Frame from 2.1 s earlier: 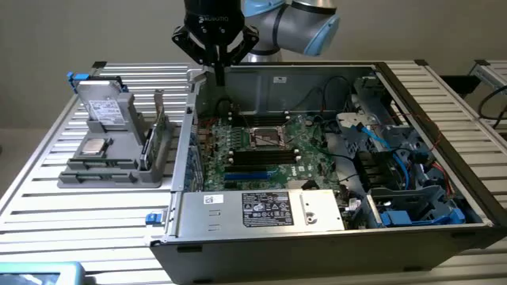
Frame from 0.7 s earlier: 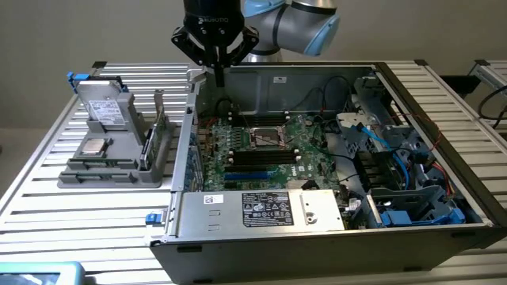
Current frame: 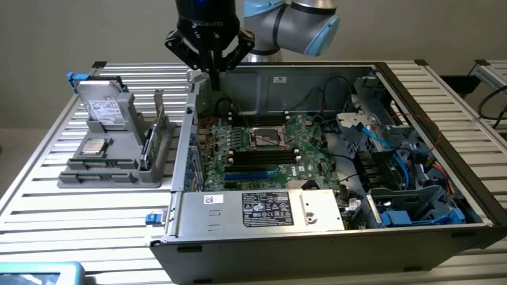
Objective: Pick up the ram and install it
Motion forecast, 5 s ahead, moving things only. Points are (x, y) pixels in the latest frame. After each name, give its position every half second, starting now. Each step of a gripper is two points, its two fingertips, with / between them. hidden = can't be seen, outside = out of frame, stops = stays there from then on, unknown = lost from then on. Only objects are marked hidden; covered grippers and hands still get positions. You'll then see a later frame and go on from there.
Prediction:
gripper: (216, 88)/(216, 88) (210, 92)/(209, 92) (199, 94)/(198, 94) (184, 96)/(184, 96) (170, 98)/(170, 98) (156, 100)/(155, 100) (142, 104)/(141, 104) (128, 107)/(128, 107) (115, 110)/(115, 110) (102, 114)/(102, 114) (93, 116)/(93, 116)

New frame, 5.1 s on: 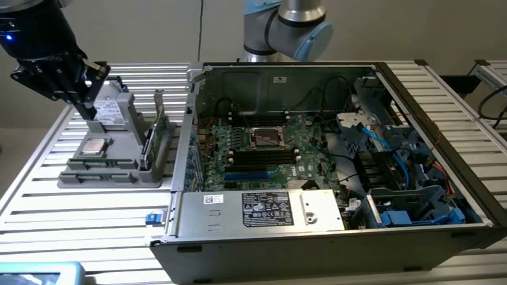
gripper: (91, 117)/(91, 117) (82, 119)/(81, 119) (80, 118)/(80, 118) (81, 117)/(80, 117) (83, 114)/(83, 114) stops

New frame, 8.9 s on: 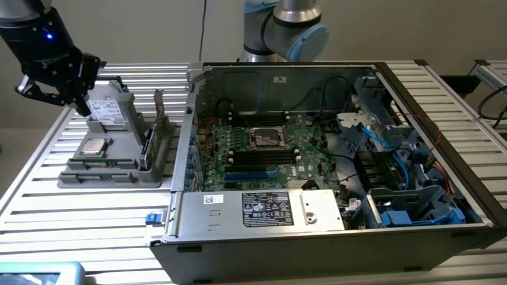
gripper: (85, 114)/(85, 114) (85, 114)/(85, 114) (85, 114)/(85, 115) (85, 115)/(85, 115) (84, 115)/(84, 115) (84, 115)/(84, 116) (84, 117)/(84, 117) (86, 115)/(81, 121) (88, 113)/(79, 125) (88, 114)/(80, 126) (89, 118)/(81, 130)

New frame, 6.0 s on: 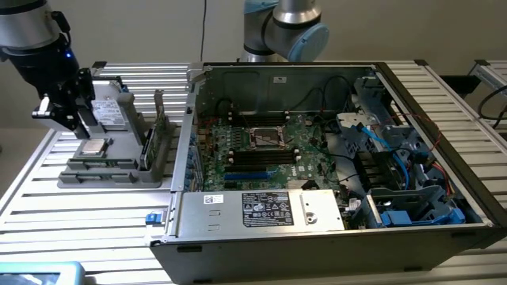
gripper: (92, 126)/(84, 138) (91, 130)/(84, 142) (92, 133)/(85, 146) (93, 138)/(86, 151) (94, 144)/(87, 157) (96, 149)/(89, 162) (98, 152)/(91, 165) (99, 155)/(93, 168) (101, 158)/(95, 170) (103, 160)/(97, 173) (104, 163)/(98, 175)

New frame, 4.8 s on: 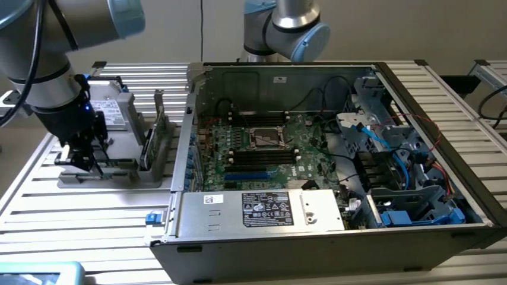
green RAM module: (96, 177) (96, 177) (96, 177) (96, 177) (96, 177) (96, 177) (95, 175) (93, 172) (89, 167) (84, 160) (79, 152)
gripper: (104, 162)/(98, 175) (104, 164)/(98, 177) (105, 166)/(99, 179) (106, 167)/(100, 180) (107, 168)/(101, 181) (107, 170)/(102, 182) (105, 174)/(104, 177) (102, 171)/(101, 172) (98, 165)/(98, 166) (94, 158)/(93, 159) (90, 151)/(89, 152)

